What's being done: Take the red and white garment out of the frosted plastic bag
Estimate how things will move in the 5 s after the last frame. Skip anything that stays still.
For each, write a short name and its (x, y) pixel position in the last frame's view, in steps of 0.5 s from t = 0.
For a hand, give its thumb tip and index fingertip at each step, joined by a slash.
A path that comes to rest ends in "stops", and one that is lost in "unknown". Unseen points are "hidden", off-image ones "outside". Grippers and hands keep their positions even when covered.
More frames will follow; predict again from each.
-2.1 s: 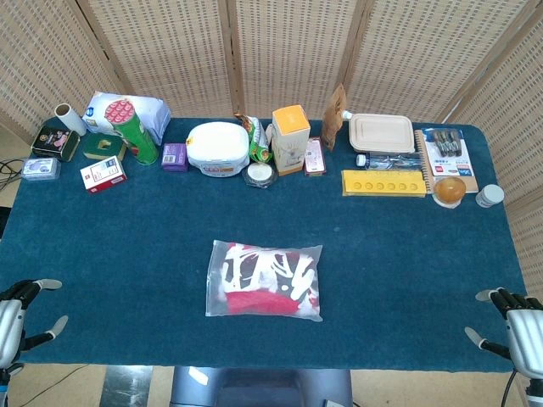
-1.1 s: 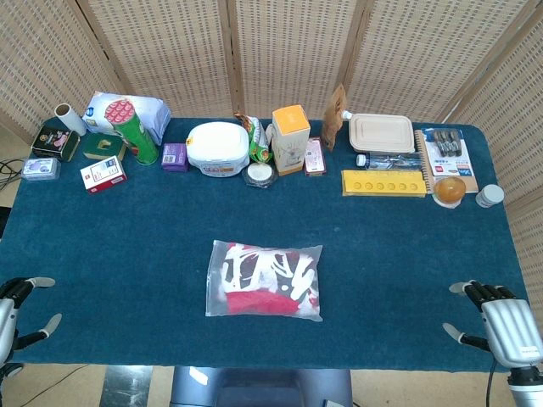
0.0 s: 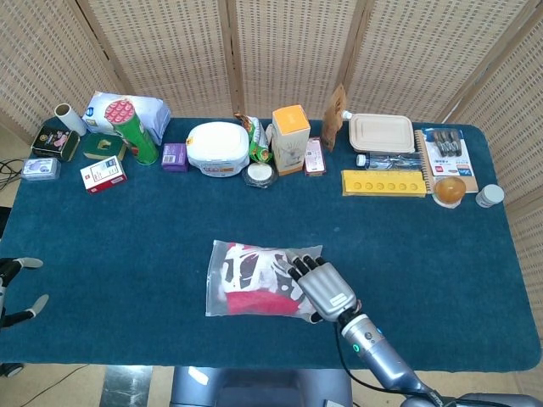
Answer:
frosted plastic bag: (264, 281) (264, 280) (263, 276) (263, 272) (264, 272) (273, 278) (283, 287) (280, 304) (272, 309) (267, 314) (266, 316)
red and white garment: (268, 281) (269, 280) (268, 276) (267, 272) (268, 272) (275, 279) (284, 288) (283, 306) (276, 310) (271, 315) (269, 318)
left robot hand: (48, 295)/(42, 264) (36, 303)/(30, 271) (31, 306)/(25, 274) (26, 308)/(19, 276) (16, 313)/(8, 281) (27, 308)/(21, 277) (44, 302)/(41, 270) (106, 278)/(115, 245) (161, 283)/(174, 267) (188, 291)/(199, 276) (205, 303)/(218, 281)
right robot hand: (302, 316)/(277, 259) (288, 308)/(264, 256) (287, 296)/(262, 247) (283, 291)/(253, 246) (276, 291)/(247, 253) (278, 293)/(254, 258) (283, 296)/(261, 264) (284, 314)/(265, 276) (277, 320)/(257, 280) (272, 325)/(252, 283) (271, 326)/(250, 285)

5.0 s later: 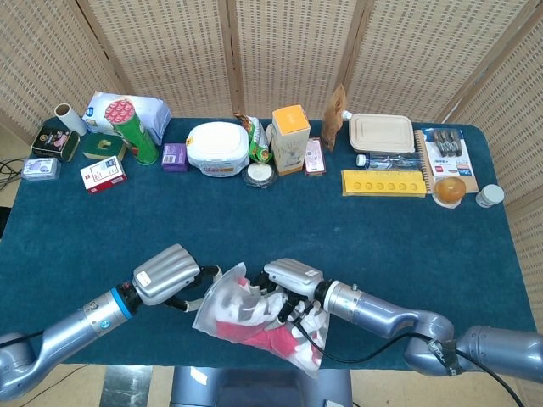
frosted plastic bag: (266, 316) (266, 316) (266, 315) (268, 315) (273, 308) (278, 299) (277, 296) (278, 293) (283, 290) (278, 296) (279, 295)
red and white garment: (269, 318) (269, 318) (269, 316) (271, 316) (275, 310) (279, 301) (277, 298) (277, 295) (279, 292) (277, 297) (278, 296)
left robot hand: (205, 303)/(218, 281) (210, 309)/(231, 278) (216, 309)/(238, 276) (219, 301)/(241, 276) (220, 298)/(237, 277) (225, 295)/(237, 277) (224, 292)/(232, 277) (226, 289)/(231, 275) (221, 292)/(230, 278) (222, 288)/(230, 273) (226, 282)/(235, 266)
right robot hand: (271, 326)/(250, 285) (271, 326)/(250, 285) (271, 324)/(251, 282) (272, 324)/(255, 282) (275, 315)/(264, 276) (282, 303)/(274, 269) (285, 299)/(276, 260) (296, 293)/(278, 241) (326, 290)/(302, 234) (336, 295)/(315, 240) (352, 307)/(327, 267)

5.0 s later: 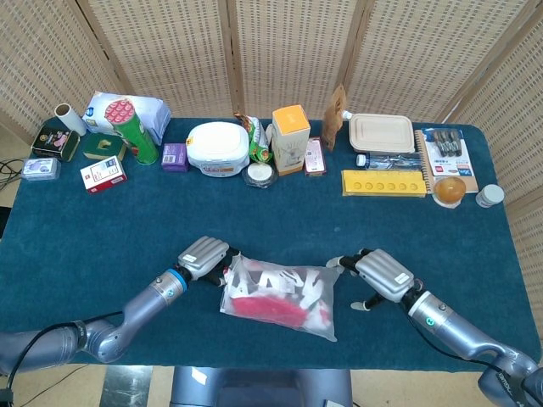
red and white garment: (278, 296) (277, 296) (277, 296) (277, 297) (276, 296) (277, 295) (278, 295) (277, 294) (277, 295) (271, 296) (258, 288)
left robot hand: (227, 282)/(235, 266) (225, 282)/(233, 266) (225, 283)/(233, 266) (224, 284)/(232, 267) (225, 283)/(233, 266) (227, 280)/(235, 265) (229, 280)/(236, 264) (228, 280)/(235, 264) (227, 280)/(234, 265) (221, 279)/(228, 265) (206, 270)/(213, 257)
right robot hand: (351, 305)/(327, 265) (352, 319)/(326, 293) (342, 315)/(321, 306) (333, 322)/(313, 316) (332, 328)/(312, 326) (330, 330)/(308, 333) (319, 331)/(296, 338) (316, 328)/(303, 334) (316, 331)/(307, 339) (317, 332)/(307, 339) (326, 321)/(317, 325)

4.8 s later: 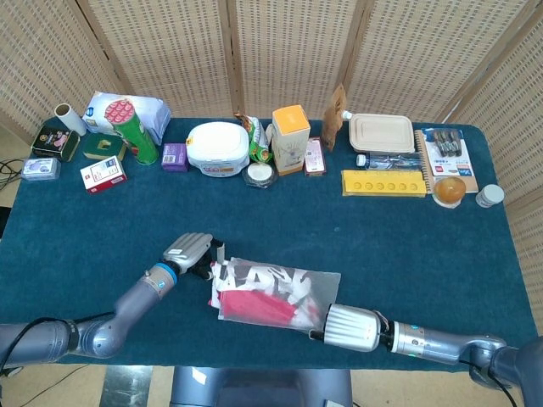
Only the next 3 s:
frosted plastic bag: (279, 295) (296, 281) (316, 266) (318, 255) stops
red and white garment: (266, 293) (243, 276) (213, 253) (208, 251) stops
left robot hand: (213, 276)/(221, 263) (192, 260)/(198, 247) (166, 238)/(170, 223) (160, 239)/(167, 197) (147, 237)/(147, 180) (100, 245)/(97, 203) (57, 287)/(53, 262)
right robot hand: (319, 327)/(310, 332) (339, 307)/(331, 309) (358, 291)/(350, 291) (378, 285)/(354, 267) (391, 292)/(360, 250) (410, 268)/(410, 250) (450, 269)/(463, 267)

